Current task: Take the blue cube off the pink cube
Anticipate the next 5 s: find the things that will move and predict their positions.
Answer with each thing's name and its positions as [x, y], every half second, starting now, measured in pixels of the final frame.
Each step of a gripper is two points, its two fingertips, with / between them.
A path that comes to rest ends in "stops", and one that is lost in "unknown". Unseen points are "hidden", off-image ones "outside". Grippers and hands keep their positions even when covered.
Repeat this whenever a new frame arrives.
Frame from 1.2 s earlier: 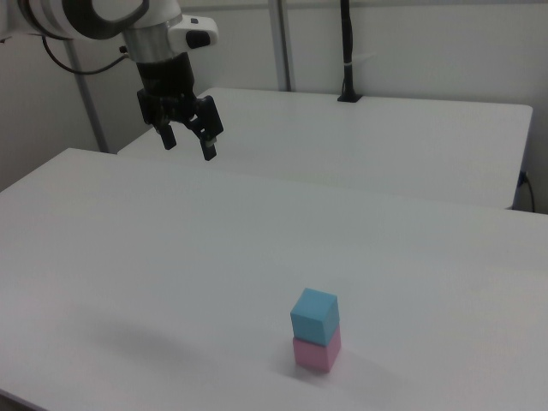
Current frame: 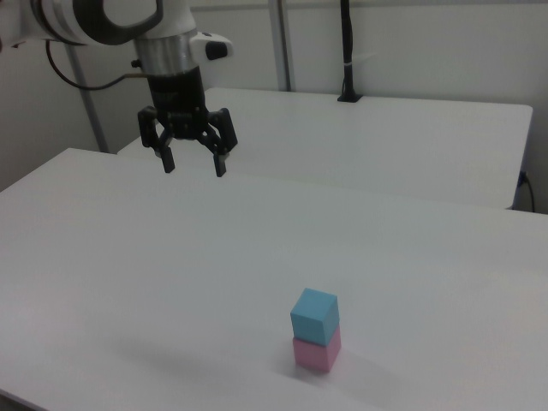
blue cube: [315, 316] [315, 316] [315, 316] [305, 309] [277, 289] [249, 269] [247, 259] [301, 267] [307, 266] stops
gripper: [220, 174]/[173, 172] [284, 236]/[236, 230] [323, 291]/[277, 282] [332, 314]/[289, 305] [314, 307]/[287, 300] [243, 254]/[222, 247] [249, 252]/[231, 244] [312, 266]/[292, 259] [322, 268]/[292, 260] [325, 250]/[290, 241] [279, 195]/[243, 185]

